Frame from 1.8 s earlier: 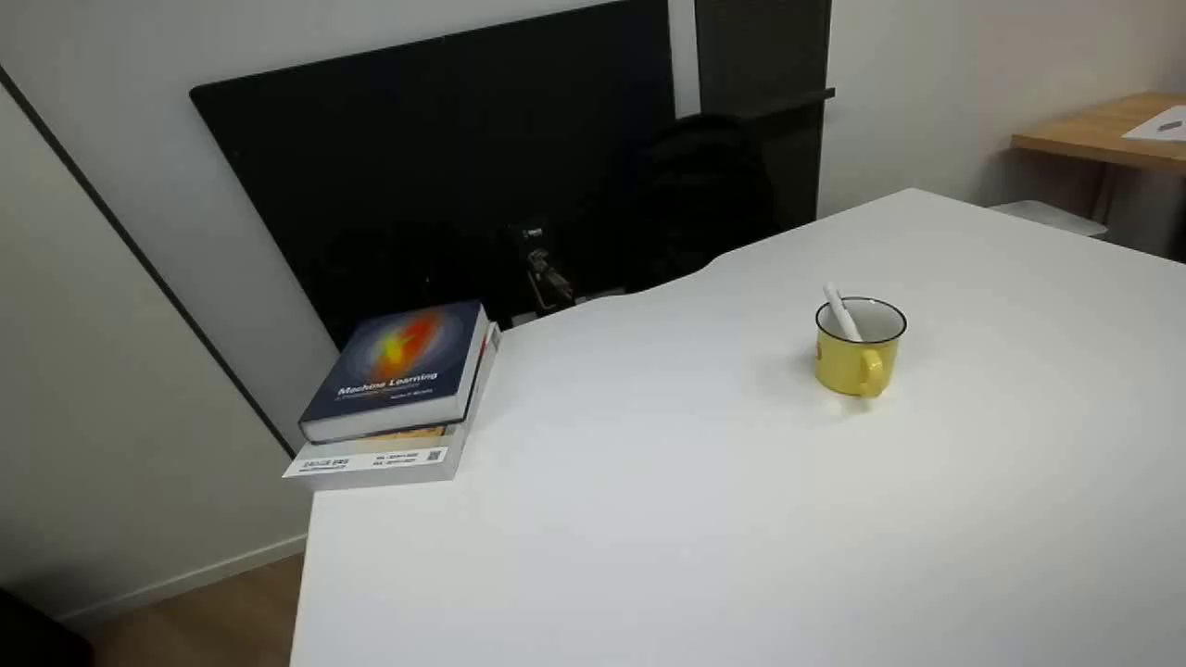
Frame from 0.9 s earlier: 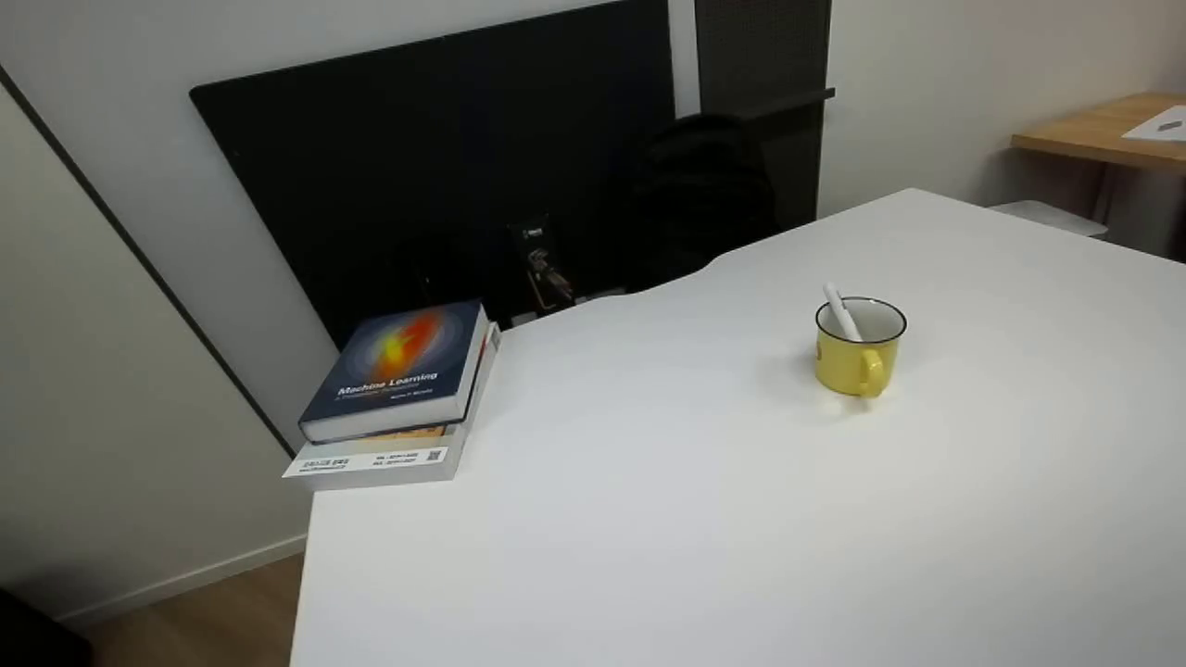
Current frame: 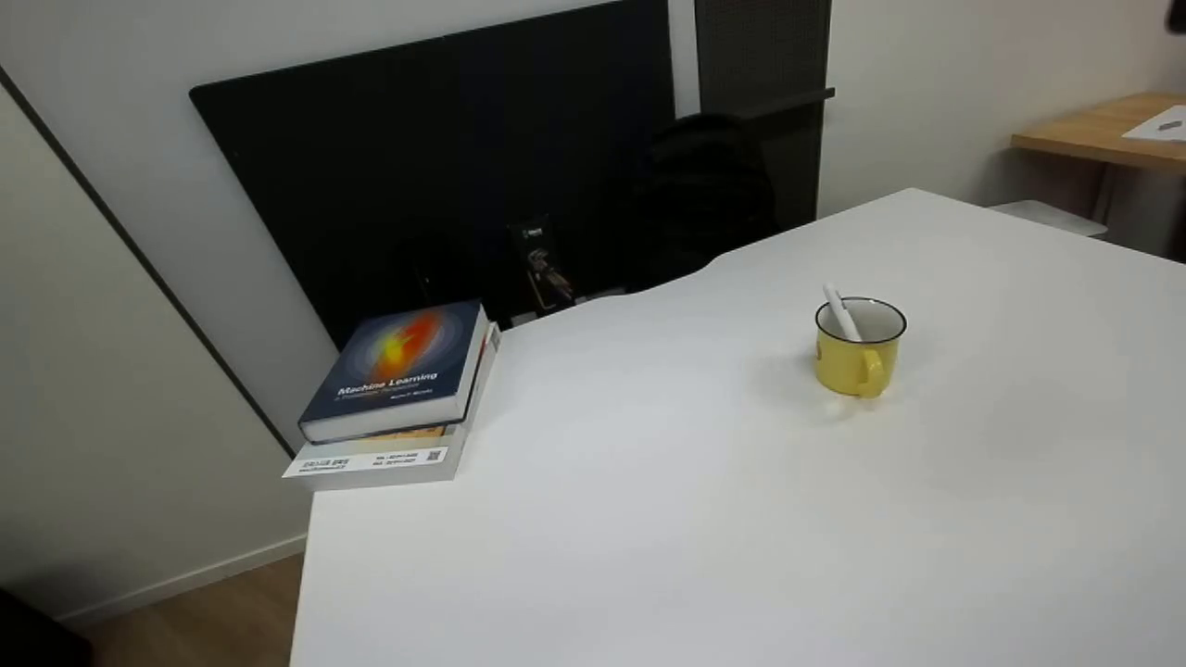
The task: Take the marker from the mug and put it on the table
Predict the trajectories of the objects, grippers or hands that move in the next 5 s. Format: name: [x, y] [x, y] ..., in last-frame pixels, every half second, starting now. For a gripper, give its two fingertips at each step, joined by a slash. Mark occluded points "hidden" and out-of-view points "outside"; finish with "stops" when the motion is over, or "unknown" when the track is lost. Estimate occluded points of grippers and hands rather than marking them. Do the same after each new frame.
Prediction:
gripper: outside [1141, 166]/[1031, 182] [1016, 176]/[925, 193] [985, 178]/[898, 194] [986, 178]/[899, 194] [985, 201]/[902, 222] [966, 203]/[887, 223] [963, 233]/[887, 249] [922, 252]/[852, 267] [888, 261]/[823, 277] [886, 269]/[822, 284]

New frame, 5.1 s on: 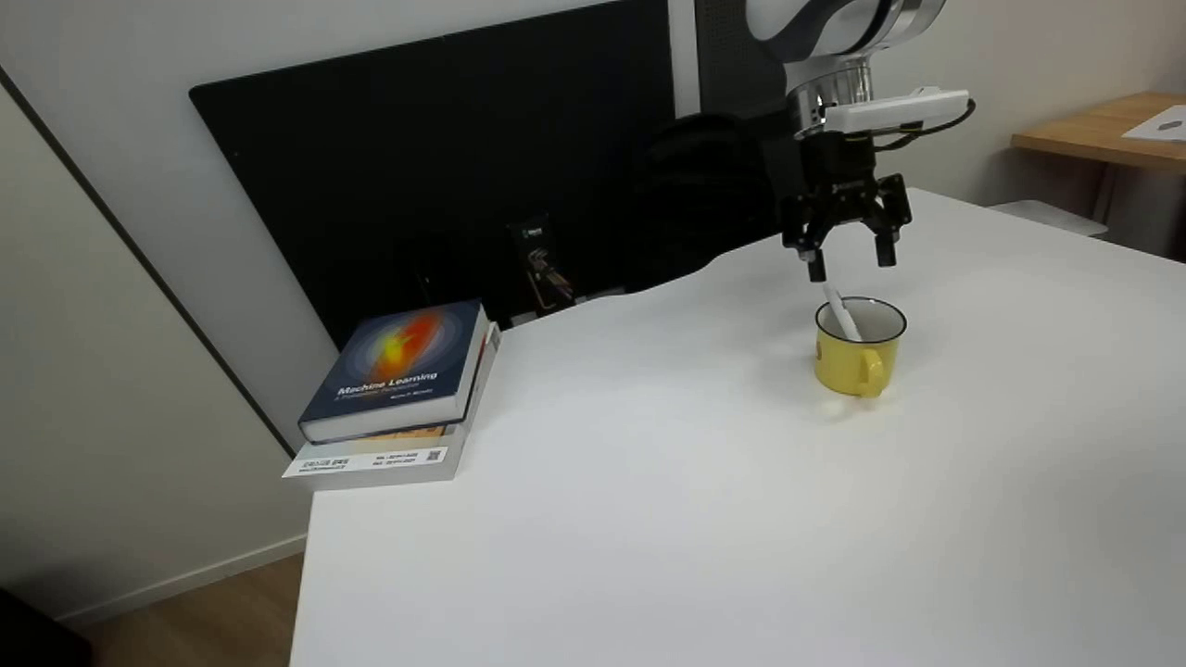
white marker with purple cap: [849, 332] [849, 332] [849, 332] [849, 332] [854, 331] [859, 330] [860, 321] [846, 270] [846, 252] [865, 292] [890, 352]
gripper: [885, 268]/[822, 283] [887, 276]/[825, 289] [886, 282]/[824, 295] [881, 284]/[820, 295] [876, 290]/[823, 300] [862, 298]/[839, 302] [859, 293]/[847, 296] [840, 236]/[828, 239] [840, 200]/[826, 203] [853, 263]/[839, 267] [882, 333]/[868, 337]

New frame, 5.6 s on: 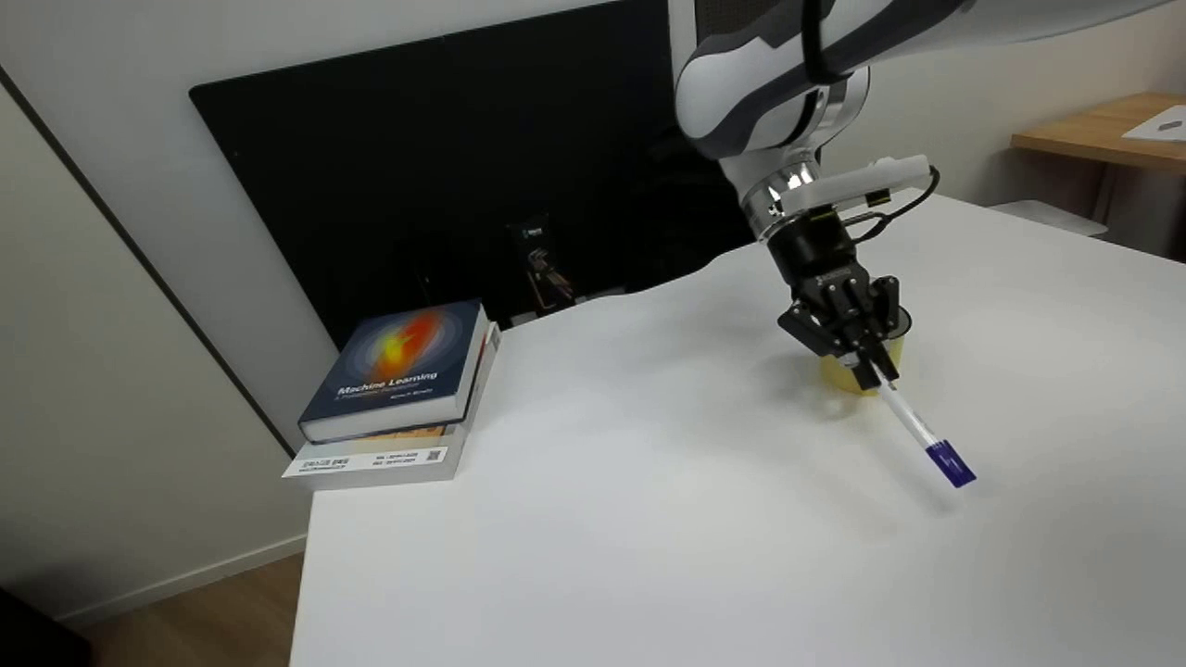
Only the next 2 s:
white marker with purple cap: [919, 424] [907, 470] [890, 492] stops
gripper: [888, 382]/[874, 388] [891, 422]/[878, 428] [901, 411]/[856, 432] [873, 352]/[806, 382] [825, 299]/[756, 328]

